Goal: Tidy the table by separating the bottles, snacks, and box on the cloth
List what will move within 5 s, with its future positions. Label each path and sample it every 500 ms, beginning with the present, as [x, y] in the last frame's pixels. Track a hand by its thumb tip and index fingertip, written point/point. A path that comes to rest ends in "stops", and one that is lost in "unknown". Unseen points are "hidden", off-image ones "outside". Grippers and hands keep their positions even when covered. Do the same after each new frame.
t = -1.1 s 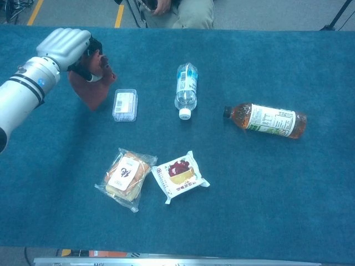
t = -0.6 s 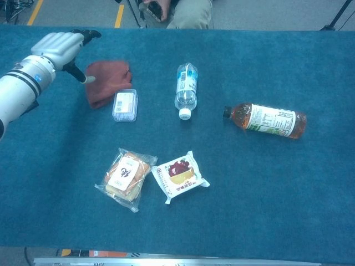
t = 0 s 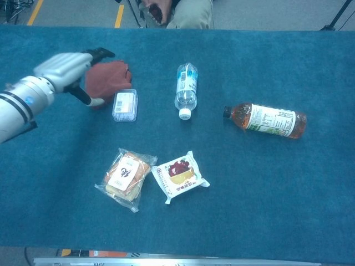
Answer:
dark red cloth: [107, 82] [107, 82] [107, 82] [107, 82] [103, 81] [99, 81] stops
small clear plastic box: [125, 105] [125, 105] [125, 105] [127, 103] [119, 94] [96, 87] [92, 84] [95, 85] stops
left robot hand: [103, 101]/[115, 55] [130, 120]/[147, 78] [125, 121]/[143, 83] [121, 120]/[136, 87] [114, 111]/[126, 78] [90, 103]/[102, 70] [74, 95]/[86, 53] [53, 82]/[62, 32] [40, 90]/[48, 34] [25, 103]/[35, 44] [15, 112]/[26, 53]
right robot hand: outside outside outside outside outside outside outside outside [341, 80]/[338, 10] [312, 86]/[293, 23] [282, 96]/[254, 38]

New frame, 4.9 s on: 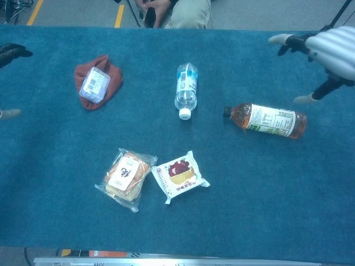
clear water bottle: [186, 90] [186, 90] [186, 90] [186, 90] [186, 90] [190, 90] [208, 89] [228, 89] [225, 95] stops
brown tea bottle: [267, 120] [267, 120] [267, 120] [267, 120] [267, 120] [267, 120] [267, 120] [267, 124] [267, 130] stops
left robot hand: [21, 112]/[32, 54] [0, 112]/[8, 52] outside outside outside outside outside outside outside outside outside
right robot hand: [295, 100]/[269, 41] [246, 84]/[212, 31] [219, 85]/[182, 45] [208, 92]/[167, 61] [202, 97]/[162, 71] [202, 96]/[171, 75] [221, 95]/[191, 73] [240, 99]/[211, 75] [239, 99]/[209, 72] [258, 77]/[236, 44] [323, 62]/[314, 16]

